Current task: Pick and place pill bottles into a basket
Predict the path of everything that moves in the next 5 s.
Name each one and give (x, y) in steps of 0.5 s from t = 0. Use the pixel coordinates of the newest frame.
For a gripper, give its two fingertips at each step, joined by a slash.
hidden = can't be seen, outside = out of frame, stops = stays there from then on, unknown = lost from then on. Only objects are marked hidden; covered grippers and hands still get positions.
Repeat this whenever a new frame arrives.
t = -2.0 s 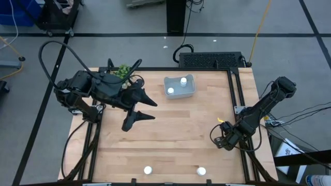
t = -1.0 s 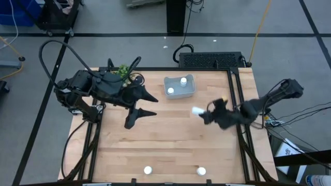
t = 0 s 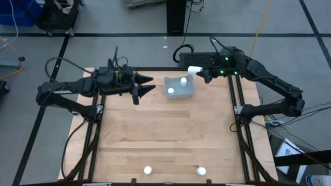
white pill bottle: (195, 70) (188, 78) (186, 82) hidden hidden hidden hidden hidden (186, 90) stops
robot's left gripper: (153, 78)/(155, 85) (144, 85)/(146, 89) (142, 88)/(145, 92) (142, 88)/(145, 93) (142, 88)/(145, 92) (142, 89)/(145, 93) (142, 89)/(145, 93) (142, 89)/(145, 93) (142, 89)/(145, 93) (144, 94)/(146, 97) (144, 106)/(146, 108)
robot's right gripper: (197, 73)/(199, 71) (190, 78)/(193, 75) (190, 83)/(193, 80) (190, 87)/(193, 84) (190, 87)/(192, 84) (189, 92)/(191, 88) (188, 92)/(190, 87) (189, 91)/(192, 85) (189, 84)/(193, 79) (184, 76)/(187, 72) (193, 103)/(195, 97)

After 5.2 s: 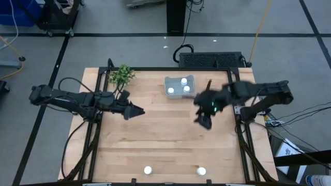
robot's left gripper: (144, 109)/(145, 112) (142, 120)/(142, 124) (141, 121)/(141, 125) (141, 121)/(141, 124) (141, 119)/(142, 123) (141, 120)/(141, 124) (144, 127)/(145, 132) stops
robot's right gripper: (194, 121)/(196, 114) (200, 154)/(203, 149) (204, 165)/(209, 160) (210, 154)/(217, 149) (202, 164)/(211, 160) (197, 176)/(207, 171) (198, 174)/(208, 166) (197, 173)/(207, 166) (196, 175)/(206, 168) (198, 175)/(208, 168) (199, 174)/(205, 170)

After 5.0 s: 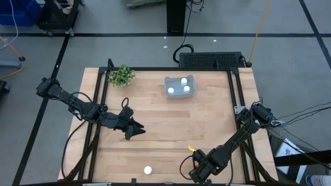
white pill bottle: hidden hidden (192, 141) (189, 106) (186, 71) hidden hidden hidden hidden hidden hidden
robot's left gripper: (144, 127)/(146, 132) (144, 127)/(146, 132) (144, 127)/(146, 131) (146, 122)/(148, 126) (147, 118)/(149, 121) (148, 115)/(150, 118) stops
robot's right gripper: (199, 174)/(205, 170) (200, 173)/(205, 170) (194, 143)/(199, 140) (187, 88)/(191, 86) (186, 72)/(190, 70) (185, 79)/(188, 75) (181, 84)/(184, 80) (180, 88)/(182, 84) (182, 92)/(184, 88) stops

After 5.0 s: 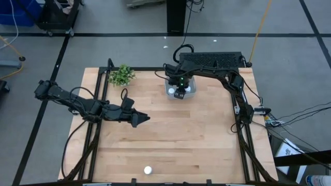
white pill bottle: (188, 90) (190, 90) (191, 91) (193, 92) (194, 93) (194, 93) (194, 93) hidden hidden (194, 93) (194, 93)
white pill bottle: (171, 92) (172, 94) (174, 95) (175, 96) stops
robot's left gripper: (148, 115)/(150, 118) (148, 115)/(150, 118) (148, 116)/(150, 119) (148, 116)/(150, 119) (148, 116)/(150, 119) (148, 116)/(150, 119) (148, 118)/(150, 120) (149, 128)/(151, 132) (149, 156)/(150, 165) (146, 164)/(148, 173) (149, 168)/(151, 178)
robot's right gripper: (182, 93)/(183, 89) (184, 94)/(186, 90) (189, 97)/(190, 93) (188, 97)/(189, 93) (187, 99)/(190, 92) (186, 97)/(189, 90) (188, 91)/(192, 84) (180, 86)/(186, 80) (176, 101)/(179, 94) (177, 109)/(181, 102) (175, 113)/(178, 106)

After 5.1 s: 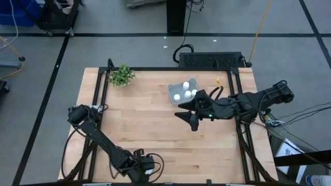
white pill bottle: (148, 170) (148, 170) (148, 170) (148, 170) (151, 168) hidden (160, 131) (163, 114) (168, 96) (174, 82) hidden
robot's left gripper: (149, 166)/(150, 176) (148, 167)/(150, 176) (149, 166)/(150, 176) (149, 166)/(150, 175) (150, 166)/(151, 173) (154, 153)/(155, 159) (160, 126)/(162, 132) (162, 109)/(165, 113) (167, 89)/(171, 92) (173, 74)/(176, 78) (175, 80)/(177, 84)
robot's right gripper: (175, 113)/(178, 106) (176, 112)/(179, 105) (176, 112)/(179, 105) (176, 112)/(179, 105) (176, 112)/(179, 105) (176, 112)/(179, 105) (189, 104)/(191, 95) (195, 111)/(198, 103) (202, 116)/(201, 109) (205, 106)/(206, 101) (204, 108)/(204, 103)

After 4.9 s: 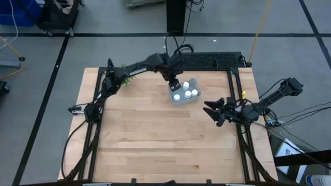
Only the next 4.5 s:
robot's left gripper: (174, 80)/(176, 84) (175, 83)/(177, 87) (177, 85)/(179, 89) (178, 85)/(180, 89) (179, 86)/(181, 90) (179, 88)/(181, 92) (177, 84)/(181, 91) (177, 75)/(182, 82) (177, 84)/(180, 94) (142, 99)/(147, 104)

